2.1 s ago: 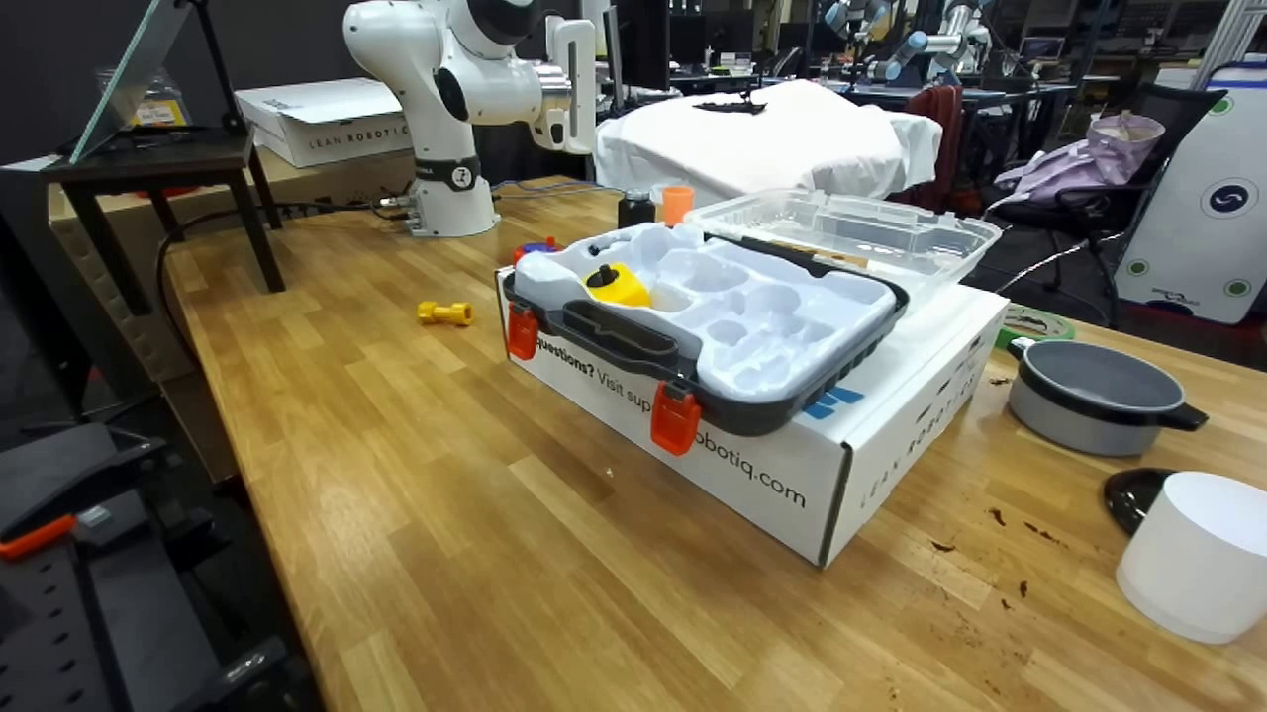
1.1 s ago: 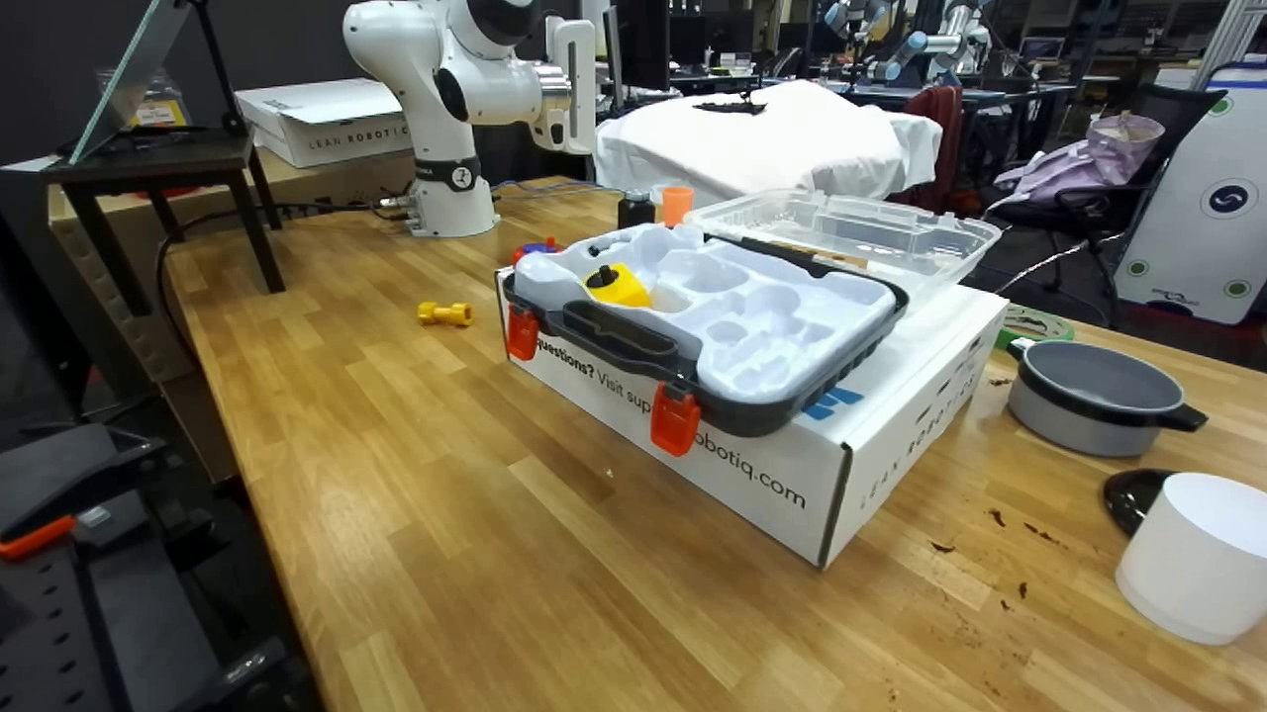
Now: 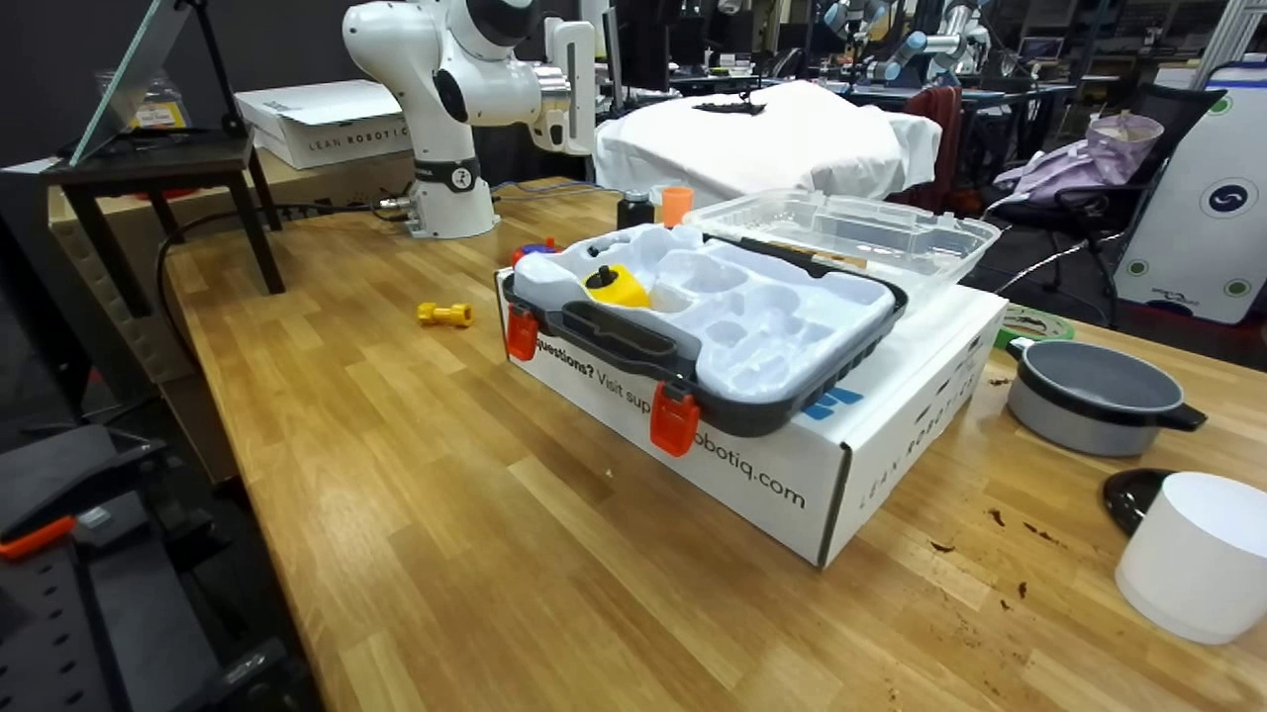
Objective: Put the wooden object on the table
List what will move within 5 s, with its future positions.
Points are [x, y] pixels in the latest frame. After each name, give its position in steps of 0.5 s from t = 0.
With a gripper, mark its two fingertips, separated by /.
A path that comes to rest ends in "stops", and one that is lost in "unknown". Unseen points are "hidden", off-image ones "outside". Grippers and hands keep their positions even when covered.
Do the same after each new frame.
black robot gripper: outside [753, 24]/[780, 24] [756, 30]/[784, 30] [769, 96]/[795, 87] [774, 106]/[799, 96] [778, 118]/[804, 107] [798, 156]/[822, 140] [805, 175]/[830, 158] [801, 201]/[827, 184] [795, 233]/[820, 215] [804, 253]/[831, 236]

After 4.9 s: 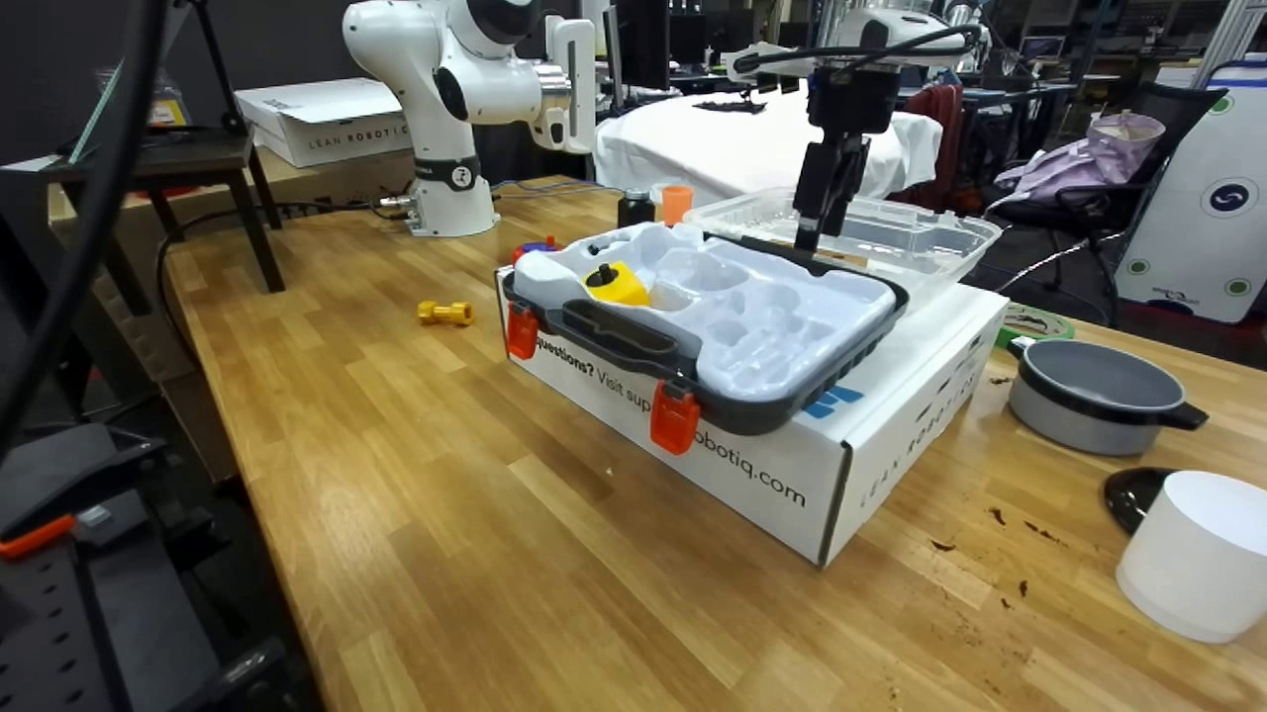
wooden block: [814, 257] [814, 257] [814, 257] [814, 259] [817, 259] [825, 245] [831, 188] [783, 123] [749, 116] [716, 112] [683, 109]
black robot gripper: [804, 253]/[831, 235] [804, 255]/[831, 239] [804, 262]/[828, 248] [812, 266]/[829, 254] [820, 267]/[831, 257] [829, 256]/[839, 246] [843, 198]/[851, 190] [804, 131]/[801, 125] [772, 123]/[763, 117] [740, 119]/[725, 114] [709, 115]/[687, 111]

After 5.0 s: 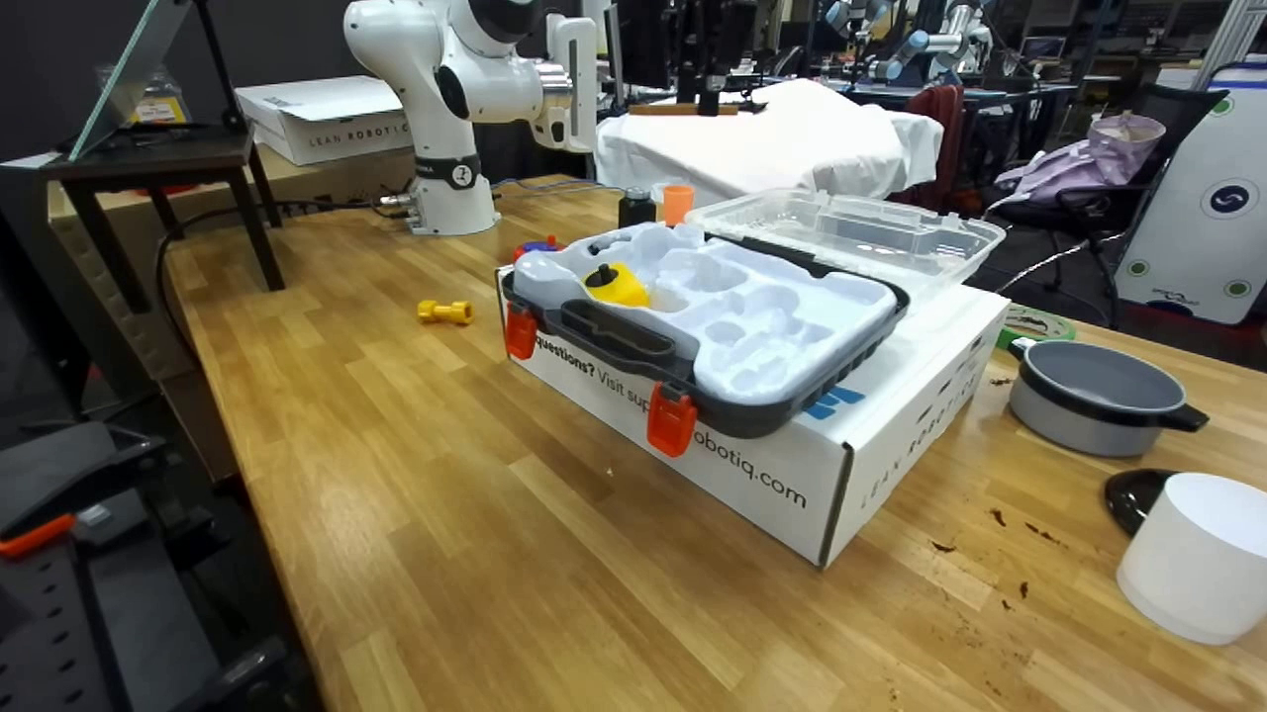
wooden block: [683, 109] [644, 105] [618, 104] [613, 108] [593, 129] [567, 170] [555, 201] [558, 223] [561, 234] [562, 241] [560, 247]
black robot gripper: [709, 115]/[687, 111] [668, 112]/[642, 107] [643, 111]/[616, 105] [638, 114]/[611, 108] [618, 136]/[591, 129] [588, 178]/[565, 170] [575, 209]/[555, 199] [577, 232]/[557, 221] [579, 244]/[559, 232] [582, 251]/[560, 239] [580, 257]/[558, 245]

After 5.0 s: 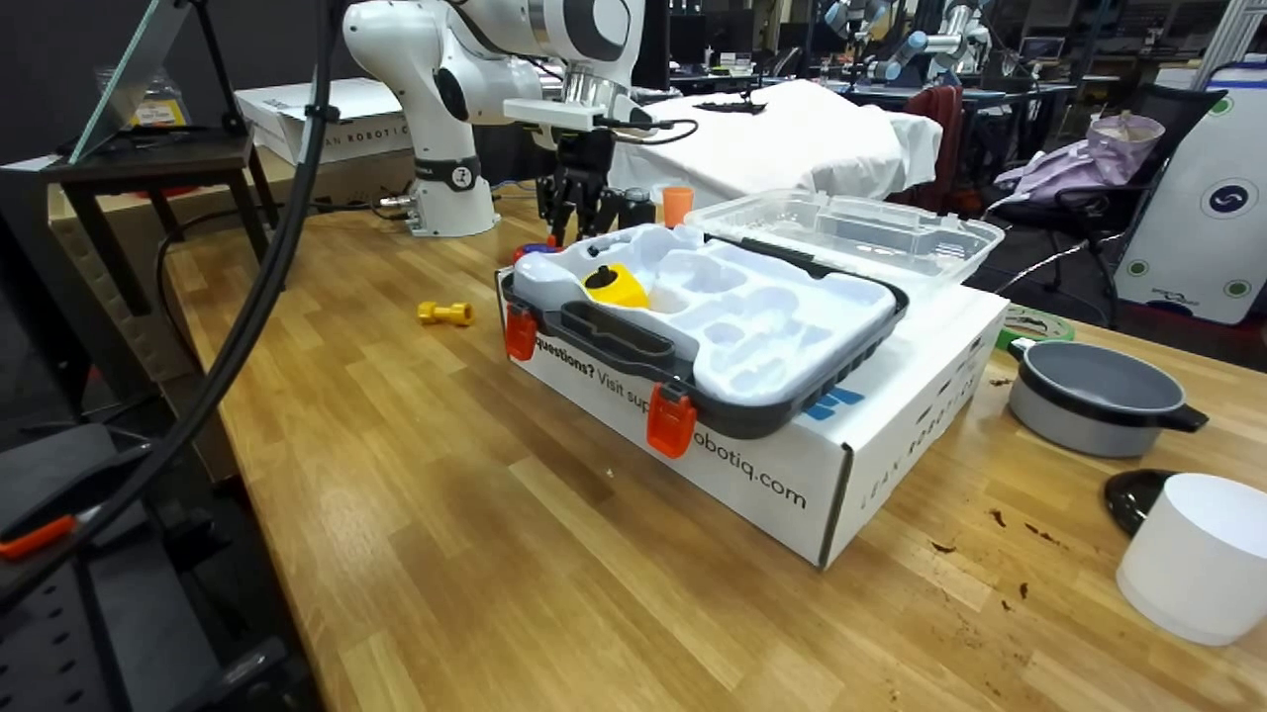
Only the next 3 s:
black robot gripper: [580, 257]/[558, 245] [578, 266]/[556, 254] [575, 284]/[553, 271] [578, 283]/[543, 264] [592, 285]/[532, 256] [609, 241]/[554, 228] [634, 230]/[568, 219]

